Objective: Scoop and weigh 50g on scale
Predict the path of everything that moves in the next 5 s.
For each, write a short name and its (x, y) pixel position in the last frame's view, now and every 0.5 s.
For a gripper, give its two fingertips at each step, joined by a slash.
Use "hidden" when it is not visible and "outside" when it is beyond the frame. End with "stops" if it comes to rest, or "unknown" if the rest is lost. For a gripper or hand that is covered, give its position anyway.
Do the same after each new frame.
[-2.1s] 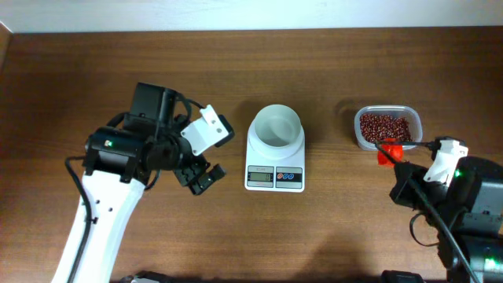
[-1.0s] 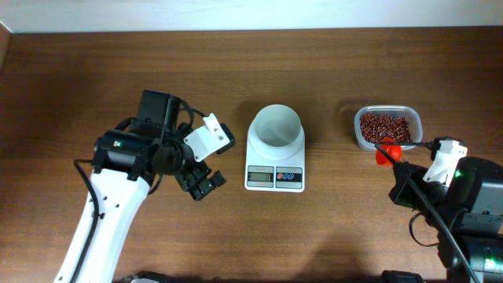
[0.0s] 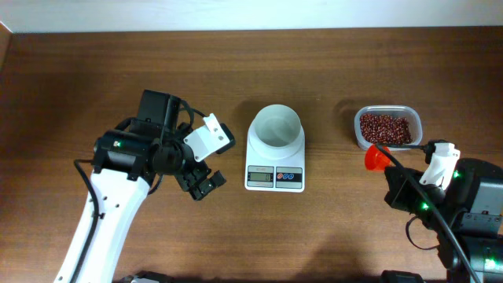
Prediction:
red measuring scoop: (380, 161) (382, 140) (387, 123) (402, 121) (398, 123) (405, 127) (401, 129) (398, 131) (395, 132) (395, 132) (404, 129)
robot's right gripper: (389, 170)/(389, 170) (389, 157)/(389, 157) (397, 126)/(397, 126) (407, 122)/(407, 122) (401, 116)/(401, 116) (406, 120)/(406, 120) (394, 127)/(394, 127) (403, 129)/(403, 129) (395, 134)/(395, 135) (400, 135)/(400, 136) (416, 133)/(416, 133)

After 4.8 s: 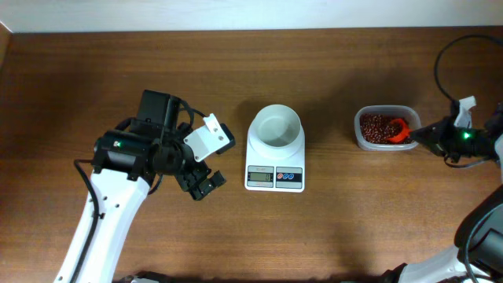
red measuring scoop: (402, 131) (405, 127) (403, 124) (387, 117) (344, 113) (312, 116) (302, 108) (301, 107) (292, 111) stops
robot's right gripper: (412, 134)/(412, 134) (421, 132)/(421, 132) (419, 130)/(419, 130) (404, 123)/(404, 123) (360, 118)/(360, 118) (331, 120)/(331, 120) (321, 112)/(321, 112) (321, 109)/(321, 109) (310, 113)/(311, 113) stops

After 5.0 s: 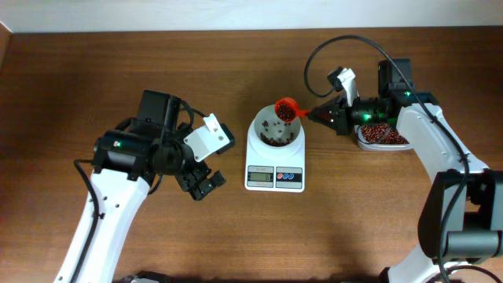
red measuring scoop: (291, 110) (290, 110) (290, 109) (289, 108) (286, 114) (284, 118) (286, 120) (288, 107) (348, 84) (396, 119) (400, 127)
robot's right gripper: (309, 114)/(309, 114) (307, 114)/(307, 114) (296, 118)/(296, 118) (304, 113)/(304, 113) (299, 119)/(299, 119) (295, 120)/(295, 120) (295, 121)/(295, 121) (298, 118)/(298, 118) (378, 96)/(378, 96) (399, 127)/(399, 127) (408, 128)/(409, 128)

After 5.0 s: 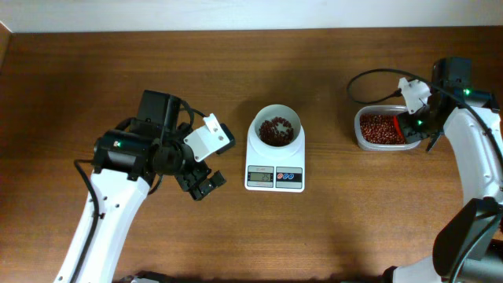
red measuring scoop: (400, 127) (397, 128) (383, 132) (377, 123) (371, 114) (365, 105) (332, 110) (298, 115) (289, 115) (287, 112) (285, 105)
robot's right gripper: (408, 128)/(409, 128) (404, 130)/(404, 130) (388, 135)/(388, 135) (412, 131)/(412, 131) (411, 122)/(411, 122) (380, 113)/(380, 113) (326, 115)/(326, 115) (307, 117)/(307, 117) (299, 119)/(299, 119) (295, 118)/(295, 118) (294, 116)/(294, 116)

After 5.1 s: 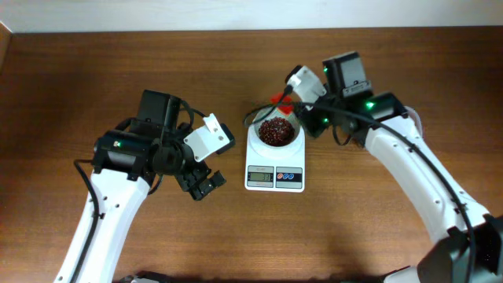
red measuring scoop: (284, 104) (327, 111) (369, 118) (401, 124) (390, 124) (382, 122) (381, 117) (380, 112) (363, 111) (336, 112) (309, 113)
robot's right gripper: (297, 108)/(297, 108) (364, 91)/(365, 91) (406, 124)/(407, 123) (413, 126)/(413, 126) (395, 126)/(395, 126) (393, 125)/(393, 125) (418, 127)/(418, 127) (414, 120)/(414, 120) (355, 116)/(355, 116) (317, 113)/(317, 113) (313, 118)/(313, 118)

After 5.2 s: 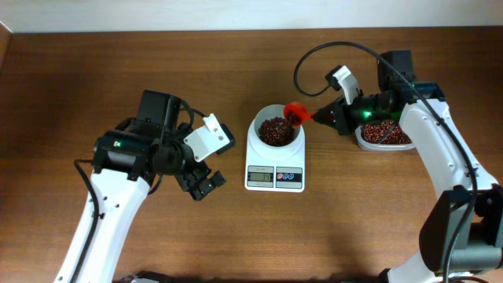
red measuring scoop: (299, 114) (295, 112) (292, 110) (290, 111) (288, 114) (286, 114) (287, 111) (298, 111) (352, 100) (366, 112) (379, 124)
robot's right gripper: (315, 116)/(315, 116) (305, 119)/(305, 119) (304, 109)/(305, 109) (303, 116)/(303, 116) (299, 116)/(299, 116) (294, 118)/(294, 118) (298, 116)/(298, 115) (295, 114)/(295, 114) (396, 110)/(397, 110) (401, 129)/(401, 129) (380, 133)/(381, 133)

